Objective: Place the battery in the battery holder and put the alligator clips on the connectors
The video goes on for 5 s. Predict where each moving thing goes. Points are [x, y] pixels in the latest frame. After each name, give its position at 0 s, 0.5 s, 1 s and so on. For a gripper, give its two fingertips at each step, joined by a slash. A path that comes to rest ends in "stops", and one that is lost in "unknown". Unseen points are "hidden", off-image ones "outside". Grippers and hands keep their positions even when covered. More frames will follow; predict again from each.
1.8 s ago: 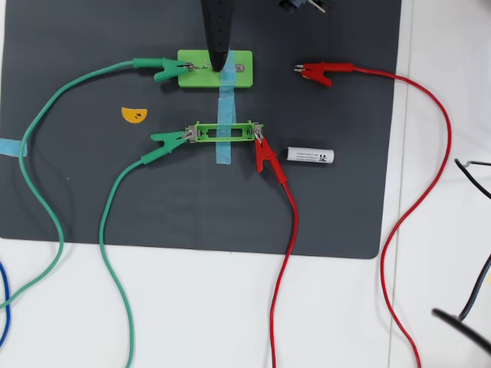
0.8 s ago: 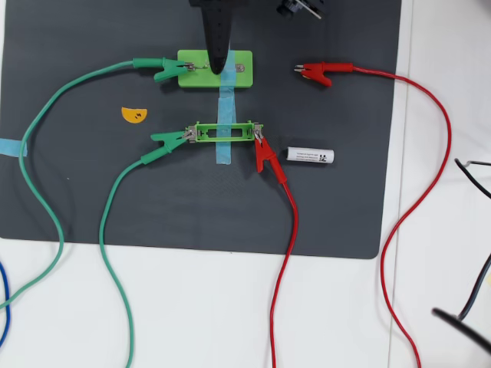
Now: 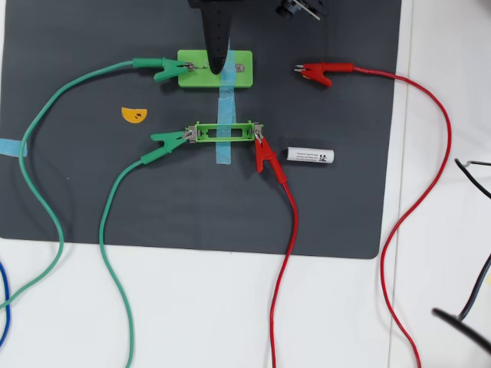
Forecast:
black robot gripper: [217, 74]/[219, 64] [231, 71]/[231, 61] [298, 79]/[294, 68] [363, 118]/[355, 101] [353, 136]/[347, 116] [337, 144]/[334, 124] [328, 159]/[325, 138] [324, 164]/[321, 141] [314, 174]/[313, 149] [311, 173]/[311, 148] [308, 172]/[309, 146]

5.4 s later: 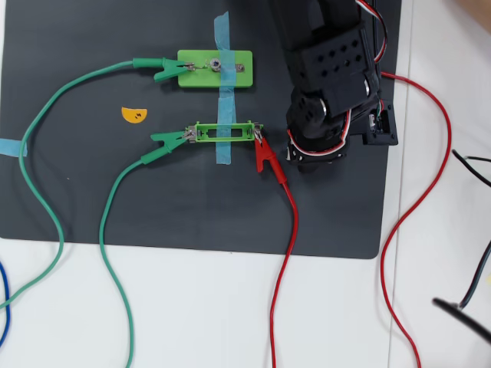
black robot gripper: [306, 171]/[308, 143] [308, 176]/[310, 145] [309, 173]/[311, 146] [310, 159]/[311, 145] [308, 169]/[311, 151] [265, 152]/[266, 135] [228, 139]/[230, 122] [221, 137]/[223, 121] [214, 136]/[216, 121] [216, 143]/[217, 128] [218, 149]/[219, 133]

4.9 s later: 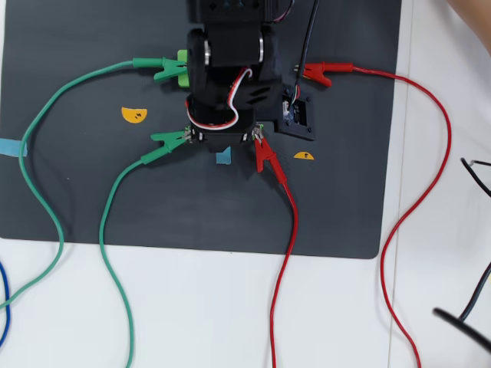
black robot gripper: [217, 150]/[219, 134] [219, 146]/[221, 130] [226, 142]/[226, 127] [225, 141]/[226, 127] [225, 143]/[226, 127] [226, 145]/[226, 127] [226, 148]/[226, 127] [226, 141]/[227, 126] [222, 142]/[222, 130] [221, 136]/[221, 125] [226, 128]/[226, 117]

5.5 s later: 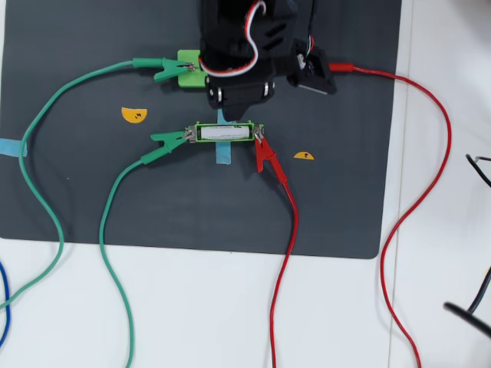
black robot gripper: [231, 120]/[231, 109] [313, 71]/[310, 61] [349, 27]/[346, 17] [365, 38]/[361, 28] [362, 41]/[357, 28] [357, 57]/[351, 32] [352, 89]/[342, 40] [343, 108]/[334, 48] [334, 109]/[330, 51] [327, 106]/[329, 53] [326, 106]/[329, 54]

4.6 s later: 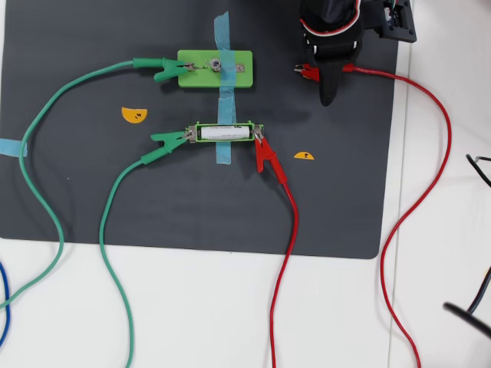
black robot gripper: [326, 106]/[328, 53] [326, 106]/[329, 54] [327, 107]/[330, 55] [327, 108]/[333, 56] [327, 110]/[335, 57] [327, 111]/[336, 57] [325, 110]/[336, 57] [315, 107]/[332, 56] [303, 103]/[326, 55] [310, 103]/[330, 56] [315, 105]/[334, 58]

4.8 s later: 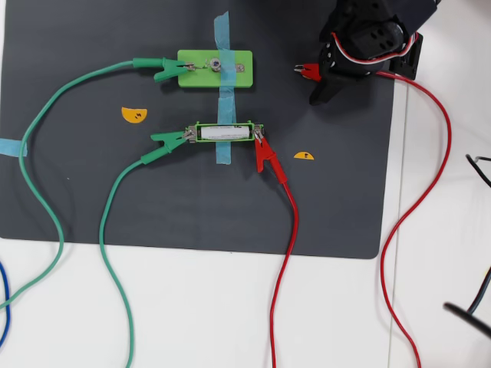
red alligator clip: [323, 72] [323, 72] [323, 73] [322, 76] [321, 76] [319, 70] [314, 58] [304, 60] [289, 67] [279, 71] [276, 71]
black robot gripper: [314, 103]/[333, 57] [317, 106]/[334, 59] [320, 105]/[335, 62] [323, 97]/[333, 67] [326, 89]/[332, 68] [326, 81]/[330, 62] [322, 69]/[325, 50] [313, 71]/[315, 51] [297, 78]/[300, 59] [285, 82]/[290, 63] [282, 83]/[288, 64]

